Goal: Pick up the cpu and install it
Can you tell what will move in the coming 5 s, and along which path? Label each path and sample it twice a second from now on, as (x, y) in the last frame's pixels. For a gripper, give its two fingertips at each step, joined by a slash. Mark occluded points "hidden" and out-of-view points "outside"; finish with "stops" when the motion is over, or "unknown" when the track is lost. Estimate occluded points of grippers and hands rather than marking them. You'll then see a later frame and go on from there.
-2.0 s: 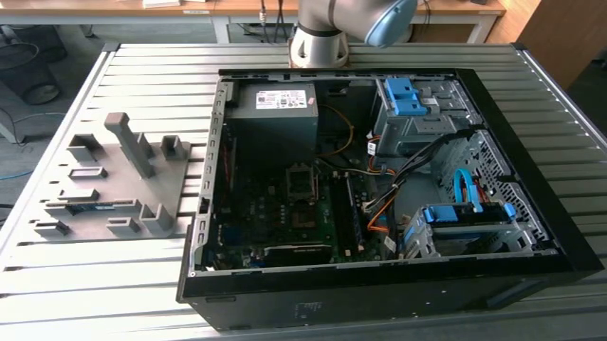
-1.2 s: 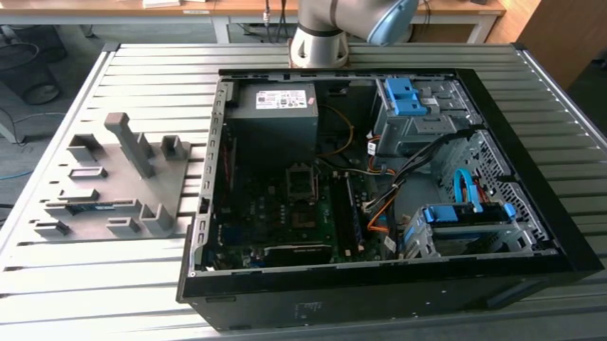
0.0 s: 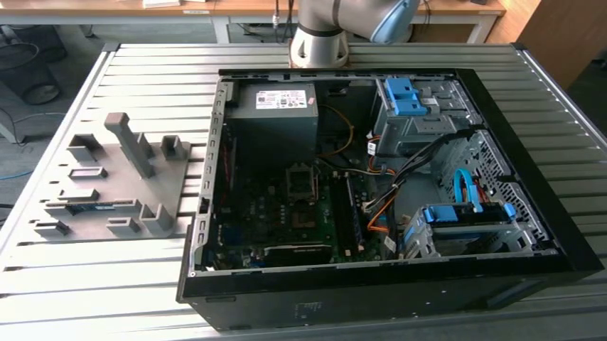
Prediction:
square silver CPU chip: hidden hidden (244, 4) (249, 7) (258, 12) (265, 18) (271, 23) (277, 27) (283, 32) (288, 37) (293, 42)
gripper: outside outside (259, 4)/(223, 5) (270, 11)/(234, 13) (276, 17)/(241, 18) (283, 21)/(249, 23) (290, 26)/(256, 28) (295, 31)/(262, 33) (301, 36)/(268, 37) (305, 40)/(273, 42) (310, 44)/(278, 46)

